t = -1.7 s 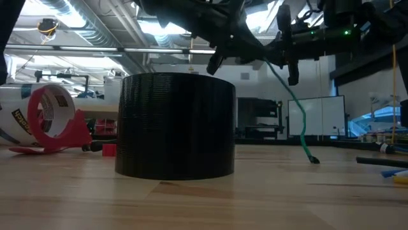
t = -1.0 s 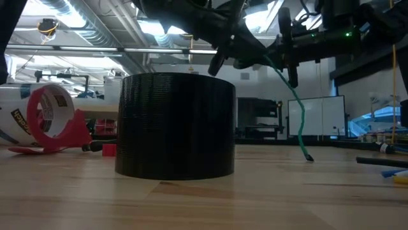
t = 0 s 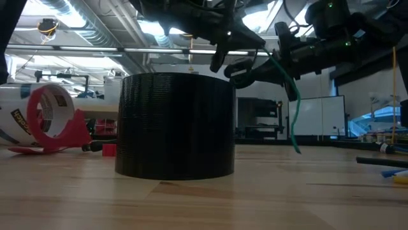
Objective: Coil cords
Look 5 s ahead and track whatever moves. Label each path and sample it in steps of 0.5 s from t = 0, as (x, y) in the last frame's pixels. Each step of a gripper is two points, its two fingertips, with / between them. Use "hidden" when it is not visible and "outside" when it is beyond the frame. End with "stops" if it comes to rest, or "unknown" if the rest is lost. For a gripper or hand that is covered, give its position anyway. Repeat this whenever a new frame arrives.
green cord: (282, 86) (268, 88) (254, 90) (244, 88) (232, 82) (220, 76) (224, 72) (225, 69) (231, 69) (238, 68) (249, 69)
black cord spool: (240, 73) (239, 73) (239, 73) (240, 69) (241, 56) (241, 45) (242, 37) (244, 30) (246, 27) (246, 30) (246, 37)
robot's left gripper: (265, 43)/(265, 43) (249, 44)/(249, 44) (239, 48)/(239, 48) (231, 54)/(231, 54) (222, 52)/(222, 51) (222, 51)/(223, 49) (225, 52)/(225, 50) (226, 52)/(227, 51) (230, 50)/(231, 48) (236, 56)/(237, 56) (246, 44)/(246, 44)
robot's right gripper: (249, 78)/(249, 78) (249, 79)/(249, 79) (249, 78)/(249, 78) (249, 74)/(249, 75) (250, 63)/(250, 63) (249, 52)/(249, 52) (249, 44)/(249, 44) (250, 37)/(250, 37) (253, 32)/(253, 32) (253, 32)/(253, 32) (253, 43)/(253, 43)

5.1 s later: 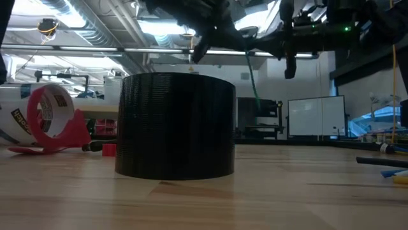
green cord: (251, 70) (268, 61) (268, 62) (265, 63) (262, 64) (253, 64) (244, 63) (237, 72) (235, 70) (233, 63) (231, 54)
black cord spool: (246, 39) (244, 50) (242, 56) (242, 63) (242, 67) (242, 66) (242, 65) (243, 65) (242, 61) (241, 53) (241, 43)
robot's left gripper: (247, 47)/(247, 47) (267, 41)/(267, 41) (266, 38)/(266, 38) (266, 36)/(266, 36) (266, 36)/(266, 36) (265, 31)/(265, 31) (241, 32)/(241, 32) (230, 44)/(230, 43) (212, 62)/(212, 62) (200, 74)/(204, 66) (207, 70)/(211, 66)
robot's right gripper: (253, 43)/(253, 44) (250, 52)/(251, 52) (250, 59)/(250, 59) (250, 68)/(250, 68) (251, 74)/(251, 74) (251, 73)/(251, 74) (251, 72)/(251, 73) (251, 72)/(251, 72) (251, 70)/(251, 70) (249, 59)/(249, 59) (249, 48)/(249, 48)

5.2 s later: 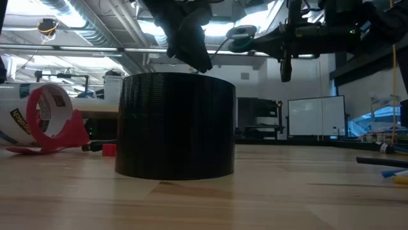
green cord: (230, 50) (229, 49) (229, 45) (235, 50) (242, 54) (248, 59) (252, 57) (252, 62) (247, 61) (241, 61) (237, 62)
black cord spool: (242, 39) (242, 38) (242, 33) (243, 37) (244, 41) (244, 49) (242, 56) (241, 61) stops
robot's left gripper: (206, 71)/(210, 68) (204, 71)/(208, 70) (206, 70)/(207, 70) (216, 66)/(216, 66) (245, 57)/(245, 57) (257, 41)/(257, 41) (266, 34)/(266, 34) (265, 40)/(265, 40) (263, 38)/(264, 38) (247, 39)/(247, 39) (230, 47)/(230, 47)
robot's right gripper: (249, 45)/(249, 46) (249, 45)/(249, 45) (249, 40)/(249, 40) (250, 39)/(250, 39) (252, 43)/(252, 43) (250, 51)/(250, 51) (249, 60)/(249, 61) (248, 65)/(248, 65) stops

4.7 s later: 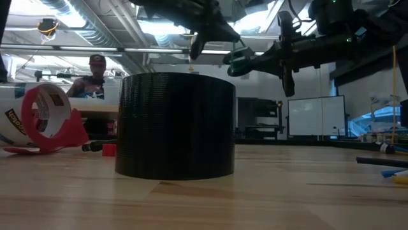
green cord: (239, 61) (235, 63) (232, 64) (230, 61) (229, 55) (229, 47) (230, 45) (233, 39) (232, 38) (230, 37) (227, 36)
black cord spool: (239, 62) (239, 61) (239, 59) (238, 54) (237, 45) (235, 36) stops
robot's left gripper: (239, 40)/(239, 40) (225, 54)/(225, 54) (223, 56)/(223, 56) (220, 60)/(220, 59) (224, 56)/(225, 55) (229, 51)/(229, 51) (229, 52)/(229, 51) (228, 53)/(230, 50) (226, 56)/(229, 51) (213, 69)/(215, 66) (202, 61)/(204, 58)
robot's right gripper: (248, 68)/(248, 68) (247, 65)/(247, 65) (247, 63)/(247, 63) (246, 56)/(246, 56) (247, 51)/(247, 51) (244, 38)/(244, 39) stops

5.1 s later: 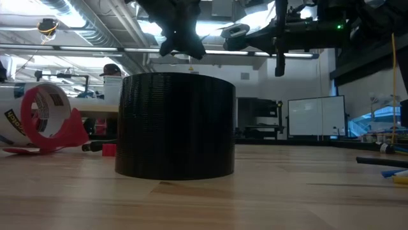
green cord: (226, 36) (226, 36) (226, 38) (227, 40) (228, 41) (232, 42) (236, 46) (235, 59) (234, 68) (234, 72) (232, 69)
black cord spool: (235, 37) (235, 37) (235, 38) (236, 39) (236, 41) (235, 42) (234, 46) (231, 59) (230, 69) (231, 74) (230, 70)
robot's left gripper: (202, 59)/(204, 56) (195, 62)/(198, 59) (195, 62)/(198, 59) (196, 61)/(197, 61) (204, 61)/(204, 61) (237, 63)/(237, 63) (252, 62)/(252, 62) (260, 51)/(260, 51) (260, 50)/(260, 50) (257, 53)/(257, 53) (253, 55)/(253, 55)
robot's right gripper: (243, 41)/(243, 41) (243, 41)/(243, 41) (243, 41)/(243, 41) (243, 41)/(243, 41) (244, 42)/(244, 42) (243, 44)/(243, 44) (243, 45)/(243, 46) (239, 59)/(239, 60) (238, 70)/(239, 70) (239, 78)/(239, 78) (239, 77)/(239, 78)

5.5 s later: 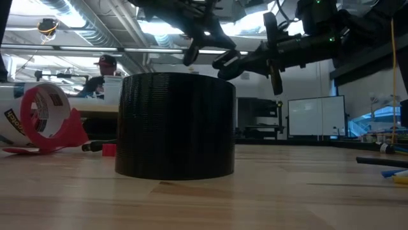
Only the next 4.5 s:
green cord: (229, 66) (228, 62) (228, 61) (229, 63) (229, 62) (229, 61) (229, 59) (229, 56) stops
robot's left gripper: (234, 47)/(234, 47) (232, 45)/(232, 45) (233, 43)/(233, 43) (232, 41)/(234, 37) (231, 44)/(233, 39) (227, 47)/(228, 43) (215, 41)/(216, 37) (198, 59)/(200, 56) (187, 67)/(189, 64) (184, 67)/(186, 63)

